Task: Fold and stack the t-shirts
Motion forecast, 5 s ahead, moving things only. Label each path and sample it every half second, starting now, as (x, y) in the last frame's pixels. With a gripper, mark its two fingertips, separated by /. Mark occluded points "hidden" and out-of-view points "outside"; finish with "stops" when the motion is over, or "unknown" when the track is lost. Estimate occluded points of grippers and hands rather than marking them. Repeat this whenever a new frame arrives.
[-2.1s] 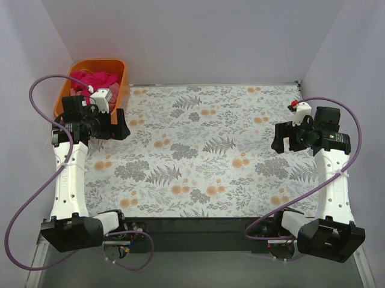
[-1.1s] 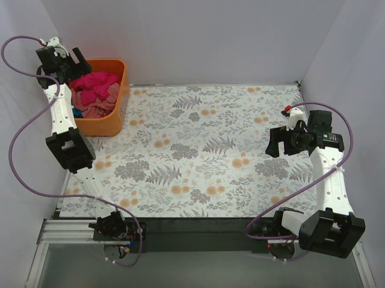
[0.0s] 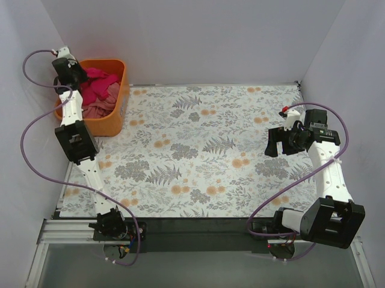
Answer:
magenta t-shirt: (97, 84) (121, 74) (168, 66) (198, 134) (205, 154) (205, 154) (207, 153) (212, 149) stops
robot's left gripper: (84, 73)/(85, 72) (87, 10)/(90, 10) outside (158, 61)/(162, 61) (132, 124)/(147, 124) (154, 147)/(168, 151) (158, 153)/(160, 154) (142, 153)/(143, 154) (143, 156)/(145, 156) (145, 151)/(146, 151) (145, 149)/(146, 150)
robot's right gripper: (266, 152)/(283, 149) (265, 153)/(282, 149) (264, 153)/(282, 148) (266, 153)/(284, 148) (256, 164)/(269, 156) (247, 171)/(253, 167) (259, 163)/(259, 163) (277, 132)/(279, 130) (257, 140)/(263, 135) (252, 145)/(256, 142) (257, 138)/(260, 136)

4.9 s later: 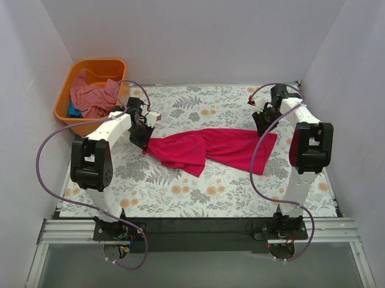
robot's left gripper: (145, 150)/(146, 150) (145, 150)/(147, 150) (146, 150)/(147, 150) (138, 140)/(139, 140) (171, 132)/(176, 137) (188, 152)/(189, 158) (189, 155)/(189, 162) (192, 153)/(191, 160) (191, 156)/(190, 163) (191, 155)/(191, 157) (185, 116)/(185, 117)
robot's right gripper: (258, 136)/(261, 134) (255, 141)/(259, 138) (256, 140)/(257, 139) (268, 131)/(268, 131) (264, 147)/(264, 147) (263, 147)/(263, 147) (263, 148)/(263, 148) (263, 149)/(263, 149) (263, 149)/(263, 149) (263, 149)/(263, 149) (266, 137)/(266, 137)

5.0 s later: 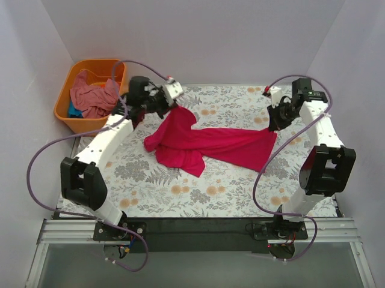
magenta t-shirt: (208, 143) (208, 107) (213, 98) (211, 100) (210, 90) (216, 43) (208, 99) (211, 111) (207, 128) (206, 135) (205, 142)
robot's left gripper: (177, 105)/(178, 106) (124, 57)/(125, 57) (108, 47)/(110, 48) (82, 41)/(84, 42) (111, 15)/(112, 15) (107, 9)/(108, 9) (139, 102)/(140, 103) (136, 99)/(137, 100) (136, 169)/(137, 174) (153, 152)/(155, 155) (149, 153)/(152, 155)
robot's right gripper: (269, 130)/(269, 130) (301, 70)/(301, 70) (327, 50)/(327, 50) (343, 47)/(343, 47) (304, 35)/(304, 35) (313, 25)/(313, 25) (274, 105)/(274, 105) (279, 108)/(279, 108) (275, 172)/(277, 159) (270, 153)/(273, 149) (271, 162)/(274, 160)

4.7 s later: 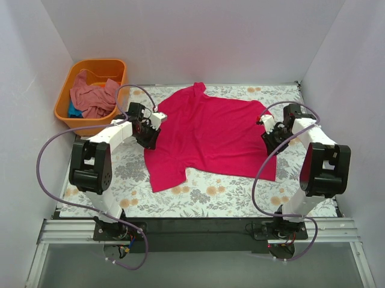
magenta t-shirt: (206, 136) (204, 148) (203, 153) (203, 153) (203, 153) (203, 153) (201, 154) stops
robot's left gripper: (153, 147)/(155, 149) (145, 168)/(147, 169) (154, 137)/(156, 138) (161, 137)/(163, 138) (160, 138)/(164, 139) (159, 140)/(164, 141) stops
robot's right gripper: (268, 155)/(271, 152) (275, 168)/(278, 166) (270, 135)/(272, 133) (261, 118)/(267, 116) (254, 117)/(259, 115) (252, 118)/(252, 118) (228, 142)/(231, 139) (233, 123)/(236, 121) (230, 130)/(234, 127) stops

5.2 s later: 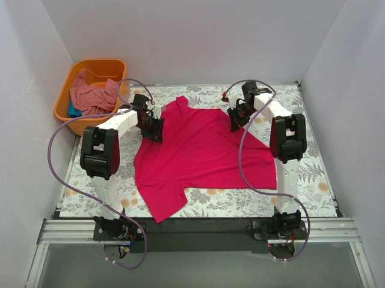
robot's left gripper: (157, 141)/(162, 142) (153, 145)/(159, 146) (152, 145)/(158, 146) (152, 139)/(158, 141) (151, 144)/(156, 145) (152, 166)/(155, 167) (155, 102)/(162, 103) (161, 112)/(168, 113) (168, 112)/(170, 113) (154, 112)/(155, 112) (153, 108)/(159, 109)
robot's right gripper: (232, 131)/(232, 131) (258, 102)/(258, 102) (265, 110)/(265, 110) (258, 114)/(265, 107) (247, 149)/(250, 145) (258, 172)/(260, 168) (254, 150)/(256, 148) (249, 126)/(252, 124) (249, 124)/(253, 122) (256, 126)/(260, 124) (256, 127)/(260, 125)

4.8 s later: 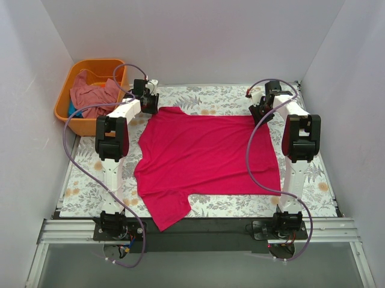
robot's left gripper: (153, 111)/(157, 112) (156, 99)/(162, 100) (156, 107)/(161, 109) (158, 107)/(163, 109) (159, 107)/(164, 108) (161, 104)/(164, 105) (163, 106)/(165, 106) (160, 101)/(161, 101) (157, 96)/(161, 99) (174, 97)/(176, 98) (163, 110)/(166, 110)

